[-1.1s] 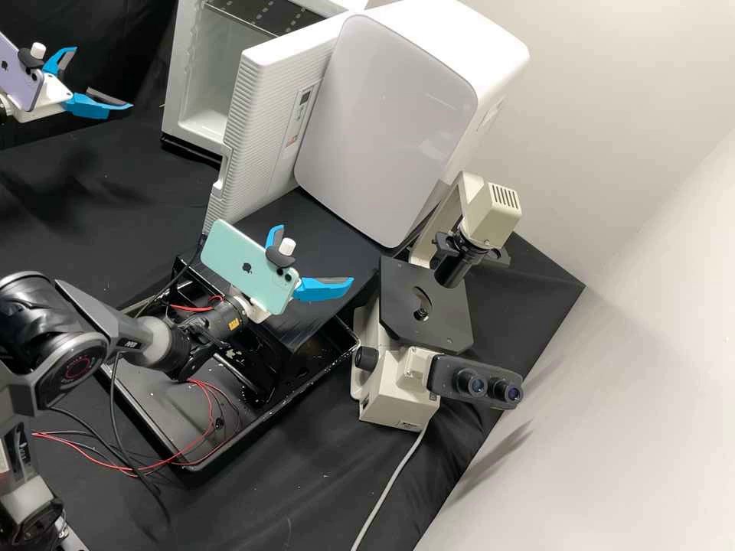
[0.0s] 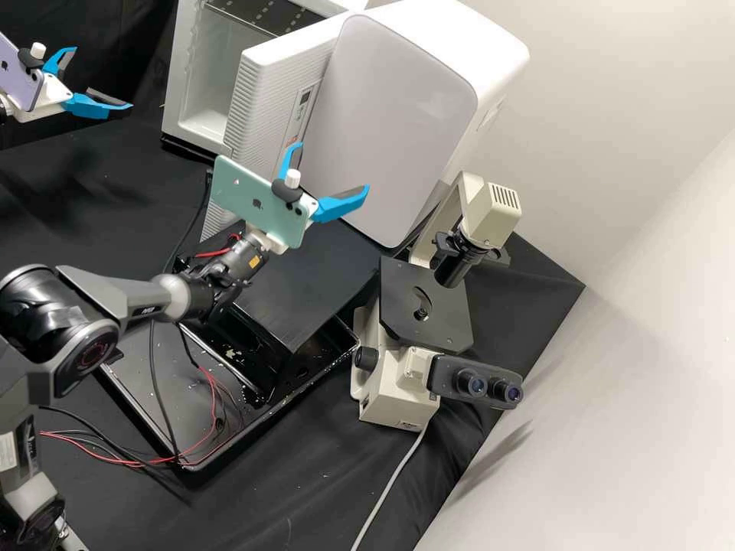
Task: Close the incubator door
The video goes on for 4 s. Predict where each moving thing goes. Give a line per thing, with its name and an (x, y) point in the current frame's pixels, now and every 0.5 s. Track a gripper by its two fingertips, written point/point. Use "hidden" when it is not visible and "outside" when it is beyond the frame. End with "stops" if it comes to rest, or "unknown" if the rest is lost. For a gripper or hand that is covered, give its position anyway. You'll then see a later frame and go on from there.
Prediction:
white incubator door: (277, 119) (277, 119) (276, 118) (265, 112) (253, 106) (244, 99) (244, 90) stops
right gripper: (302, 143)/(367, 186) (316, 103)/(370, 131) (309, 77)/(347, 91) (300, 52)/(328, 63) (291, 28)/(310, 36) (282, 7)/(294, 12) (279, 5)/(289, 8) (284, 25)/(293, 28) (279, 51)/(287, 53)

